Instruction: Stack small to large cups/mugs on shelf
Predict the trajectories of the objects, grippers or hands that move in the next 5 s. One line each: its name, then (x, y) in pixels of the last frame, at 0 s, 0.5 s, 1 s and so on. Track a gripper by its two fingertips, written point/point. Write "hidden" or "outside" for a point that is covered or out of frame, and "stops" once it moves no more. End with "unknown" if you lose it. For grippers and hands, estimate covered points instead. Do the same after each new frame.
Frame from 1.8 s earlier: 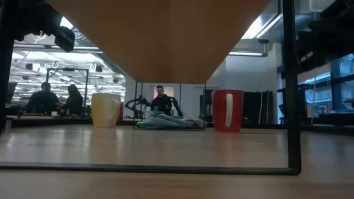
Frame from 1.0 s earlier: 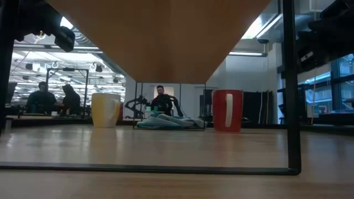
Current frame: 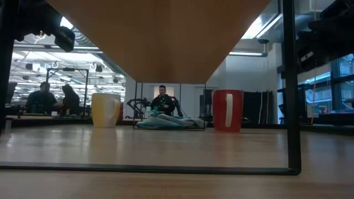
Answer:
right gripper: (298, 34)/(308, 25) (298, 34)/(308, 25) (300, 43)/(295, 1) outside outside outside outside outside outside outside outside

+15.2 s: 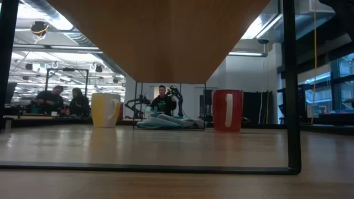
left gripper: outside outside outside outside outside (60, 45)/(66, 46) (60, 46)/(66, 47) (60, 48)/(66, 49) (60, 48)/(66, 49) (58, 48)/(64, 50) (55, 49)/(61, 52)
right gripper: outside outside outside outside (241, 53)/(245, 56) (236, 77)/(241, 79) (232, 87)/(237, 89) (231, 87)/(236, 89) (239, 87)/(244, 89) (229, 88)/(233, 89) (232, 96)/(234, 96)

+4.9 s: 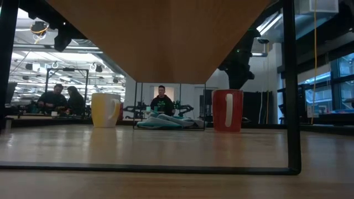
red mug with white handle: (227, 111) (227, 111) (232, 109) (238, 106) (244, 98) (255, 66) (257, 33) hidden hidden hidden hidden
left gripper: (55, 49)/(61, 51) (55, 50)/(61, 52) (55, 50)/(61, 53) (56, 50)/(62, 53) (56, 50)/(62, 53) (57, 50)/(63, 53) (57, 50)/(63, 53) (57, 50)/(63, 53) (67, 47)/(72, 50) (72, 46)/(78, 48) (77, 44)/(83, 46)
right gripper: (232, 95)/(234, 96) (231, 98)/(233, 98) (237, 96)/(238, 96) (244, 93)/(246, 93) (253, 82)/(255, 83) (266, 44)/(268, 45) (276, 13)/(278, 14) outside outside outside outside

